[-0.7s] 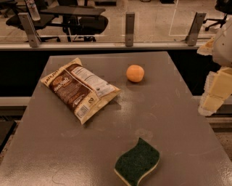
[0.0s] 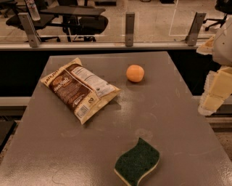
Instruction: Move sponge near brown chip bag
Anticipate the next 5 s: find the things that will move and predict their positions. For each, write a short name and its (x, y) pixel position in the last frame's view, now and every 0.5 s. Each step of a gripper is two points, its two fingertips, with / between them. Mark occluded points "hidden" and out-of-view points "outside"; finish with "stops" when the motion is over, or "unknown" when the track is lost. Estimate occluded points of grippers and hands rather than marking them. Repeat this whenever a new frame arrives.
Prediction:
green and yellow sponge: (137, 162) (137, 162) (137, 162) (137, 162) (137, 162) (137, 162) (136, 162) (136, 162) (131, 152) (121, 136) (113, 124)
robot gripper: (197, 51)/(203, 113) (175, 69)/(197, 138) (154, 87)/(190, 162) (136, 104)/(184, 182) (125, 119)/(174, 185) (119, 131)/(163, 185) (121, 138)/(154, 181) (123, 146)/(144, 178) (120, 138)/(135, 165) (112, 123)/(125, 147) (104, 113)/(114, 135)

